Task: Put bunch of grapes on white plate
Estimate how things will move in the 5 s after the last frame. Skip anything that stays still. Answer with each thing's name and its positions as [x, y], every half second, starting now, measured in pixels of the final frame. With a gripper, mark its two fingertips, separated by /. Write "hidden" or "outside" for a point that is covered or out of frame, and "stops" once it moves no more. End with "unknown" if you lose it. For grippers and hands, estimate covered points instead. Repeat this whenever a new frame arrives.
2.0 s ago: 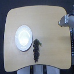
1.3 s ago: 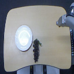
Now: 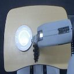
bunch of dark grapes: [37, 50] [37, 50] [37, 50] [37, 50] [37, 50] [36, 49] [36, 48] [36, 46] [37, 40] [35, 33] [30, 30]
grey robot gripper: [35, 43]/[44, 43] [33, 46]/[42, 46] [33, 47]/[41, 47] [34, 48]/[40, 48] [35, 48]/[39, 48] [35, 47]/[38, 48] [35, 46]/[38, 47] [35, 44]/[37, 45] [35, 39]/[38, 39] [33, 32]/[36, 32] [29, 29]/[31, 29]

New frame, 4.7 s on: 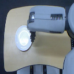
bunch of dark grapes: [33, 30] [28, 30] [24, 31] [22, 32] [23, 34] [23, 34] [24, 34] stops
grey robot gripper: [32, 29]/[34, 29] [27, 30]/[30, 30] [23, 31]/[25, 31] [21, 32]/[23, 32] [22, 33]/[24, 33] [22, 33]/[25, 34] [22, 34]/[25, 34] [21, 34]/[27, 35] [20, 34]/[29, 35] [19, 33]/[28, 34] [16, 28]/[27, 29]

